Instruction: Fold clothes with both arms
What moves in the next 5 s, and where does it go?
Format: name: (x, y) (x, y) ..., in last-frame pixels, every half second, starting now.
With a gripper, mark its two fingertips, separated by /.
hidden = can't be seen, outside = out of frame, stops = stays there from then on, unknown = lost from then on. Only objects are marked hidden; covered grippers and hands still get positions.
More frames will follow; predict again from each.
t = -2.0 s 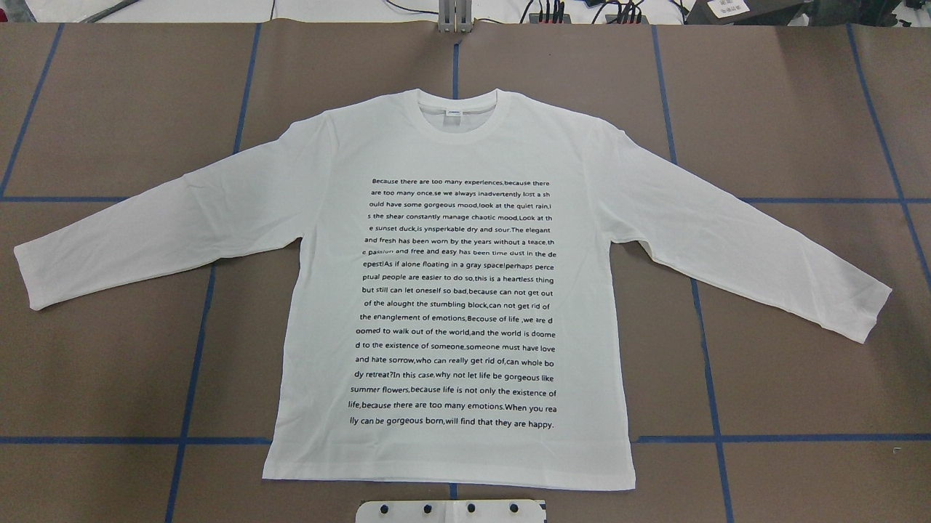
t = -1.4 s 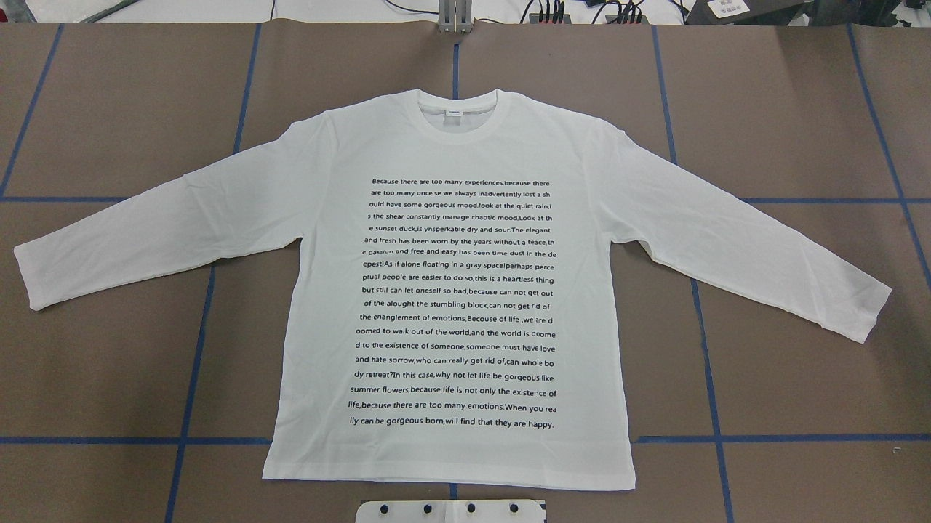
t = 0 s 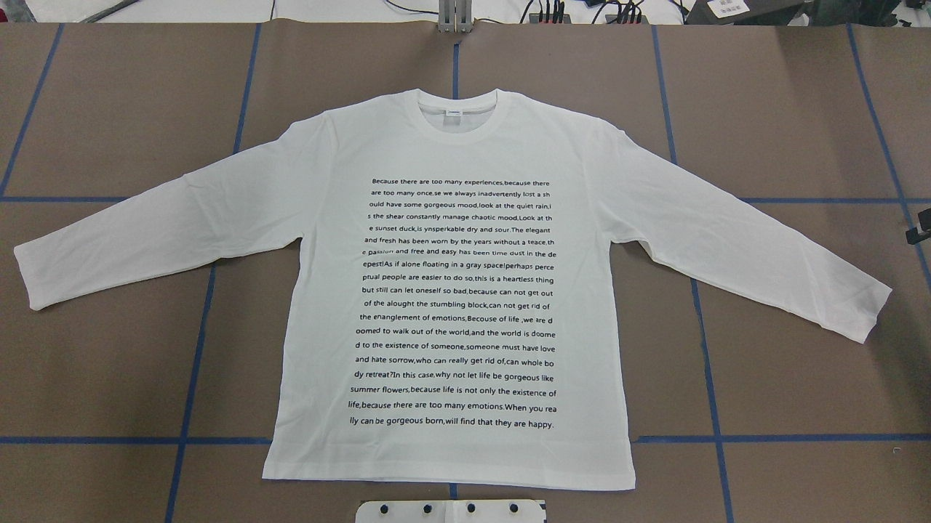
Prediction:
robot's right gripper: (911, 239)/outside (885, 264)/outside (879, 273)/(927, 284) (874, 275)/(921, 287) (870, 280)/(916, 290) (871, 287)/(913, 296) (875, 291)/(897, 296) (876, 288)/(884, 290) (861, 272)/(863, 273) (757, 239)/(759, 240) (601, 166)/(603, 167)

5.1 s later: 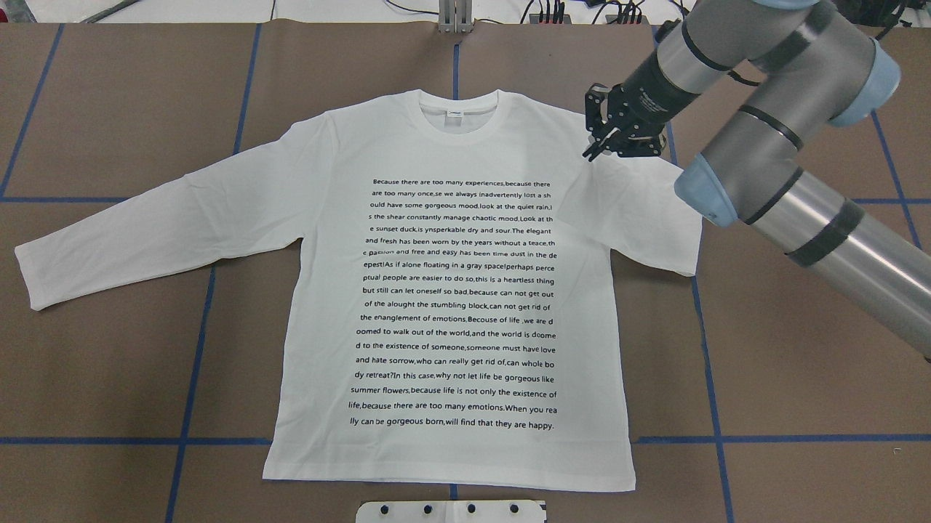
robot's left gripper: outside outside outside outside outside outside outside outside outside outside outside/(12, 225)
robot's right gripper: (588, 156)/(590, 157) (458, 113)/(460, 115) (377, 161)/(379, 162) (353, 183)/(355, 185) (336, 186)/(339, 188) (325, 191)/(327, 193) (326, 194)/(329, 196) (311, 184)/(338, 203) (302, 161)/(350, 198) (391, 148)/(433, 188) (516, 133)/(556, 176)

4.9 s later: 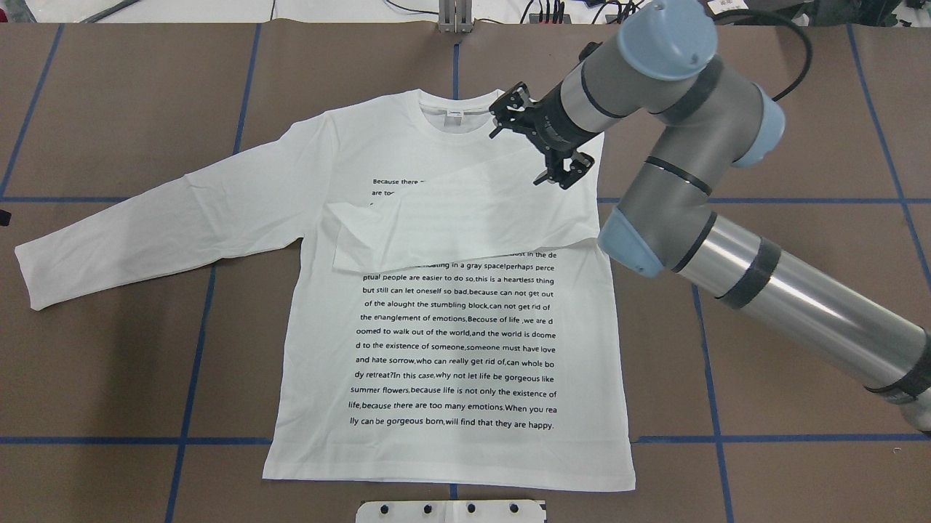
white printed long-sleeve shirt: (419, 291) (419, 291) (419, 291) (419, 291) (419, 291) (419, 291) (422, 291) (428, 291) (441, 293) (450, 296) (454, 298)
robot's left gripper: outside/(6, 223) outside/(20, 227) (0, 241)/(29, 241) (7, 248)/(35, 248) (14, 254)/(36, 254) (21, 255)/(33, 255) (42, 243)/(42, 243) (93, 204)/(94, 204) (265, 165)/(266, 164) (394, 116)/(395, 115) (465, 76)/(466, 75)
robot's right gripper: (496, 136)/(536, 178) (563, 130)/(603, 172) (574, 134)/(614, 176) (579, 136)/(618, 178) (581, 137)/(620, 179) (579, 135)/(618, 178) (579, 137)/(618, 179) (589, 142)/(629, 183) (612, 154)/(653, 191) (618, 158)/(660, 194) (621, 159)/(663, 195)

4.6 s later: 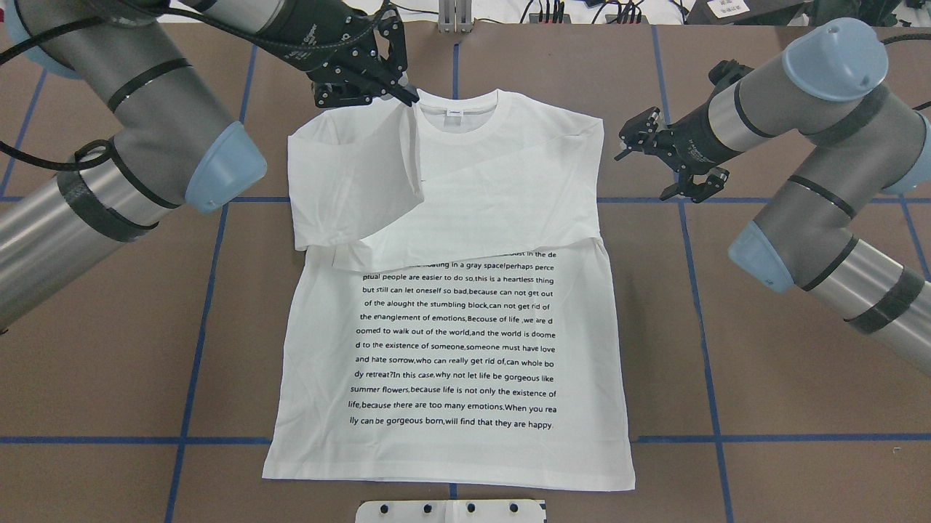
robot's left gripper: (415, 99)/(415, 98) (487, 93)/(488, 93) (535, 165)/(535, 165) (549, 188)/(549, 188) (575, 221)/(575, 220) (581, 237)/(586, 234) (578, 239)/(602, 225) (491, 233)/(519, 216) (358, 213)/(388, 204) (272, 214)/(301, 210) (257, 214)/(286, 210)
robot's right gripper: (619, 158)/(660, 194) (622, 158)/(664, 194) (627, 155)/(668, 191) (634, 157)/(676, 191) (652, 150)/(694, 184) (658, 150)/(701, 183) (658, 150)/(700, 184) (617, 199)/(660, 233) (596, 313)/(640, 348) (590, 406)/(637, 447) (595, 452)/(641, 496)

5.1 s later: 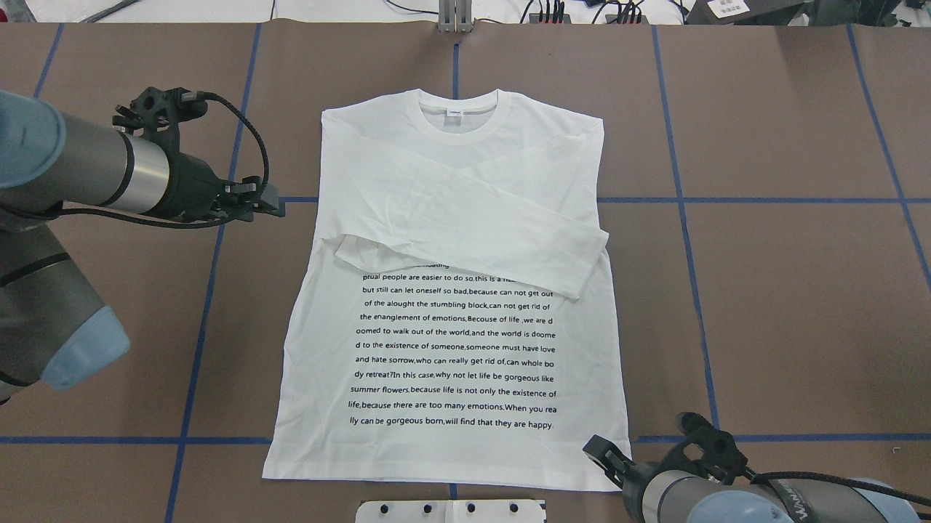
robot's left gripper: (255, 215)/(284, 210) (248, 216)/(278, 211) (247, 215)/(276, 210) (247, 214)/(277, 209) (247, 214)/(277, 209) (237, 221)/(267, 215) (226, 232)/(256, 224) (218, 246)/(248, 236) (225, 321)/(254, 309) (246, 425)/(277, 410) (245, 464)/(283, 445)
robot's right gripper: (595, 453)/(641, 497) (601, 460)/(643, 501) (605, 469)/(640, 506) (612, 471)/(640, 502) (620, 479)/(636, 497) (626, 489)/(635, 498) (632, 494)/(633, 495) (632, 495)/(632, 496) (634, 502)/(634, 502) stops

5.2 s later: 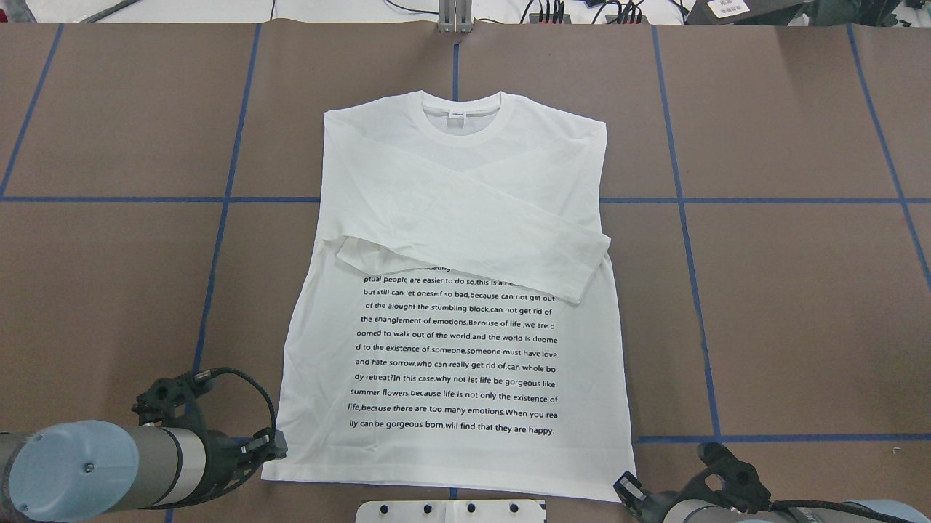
white printed long-sleeve shirt: (458, 305) (458, 305) (458, 305) (458, 305) (458, 306) (459, 309) (460, 312) (460, 313) (461, 288) (463, 253) (463, 236)
robot's left gripper: (245, 469)/(283, 450) (247, 472)/(280, 455) (251, 480)/(277, 466) (258, 482)/(277, 473) (267, 478)/(268, 478) (273, 481)/(273, 481) (273, 496)/(274, 496) (275, 488)/(275, 488) (283, 427)/(283, 427) (285, 306)/(286, 305) (283, 222)/(283, 222)
robot's right gripper: (633, 505)/(633, 505) (633, 505)/(633, 505) (633, 505)/(633, 505) (633, 505)/(633, 505) (632, 505)/(633, 505) (633, 504)/(633, 504) (642, 505)/(642, 505) (644, 498)/(645, 498) (657, 418)/(657, 419) (673, 342)/(673, 343) (646, 269)/(646, 269)

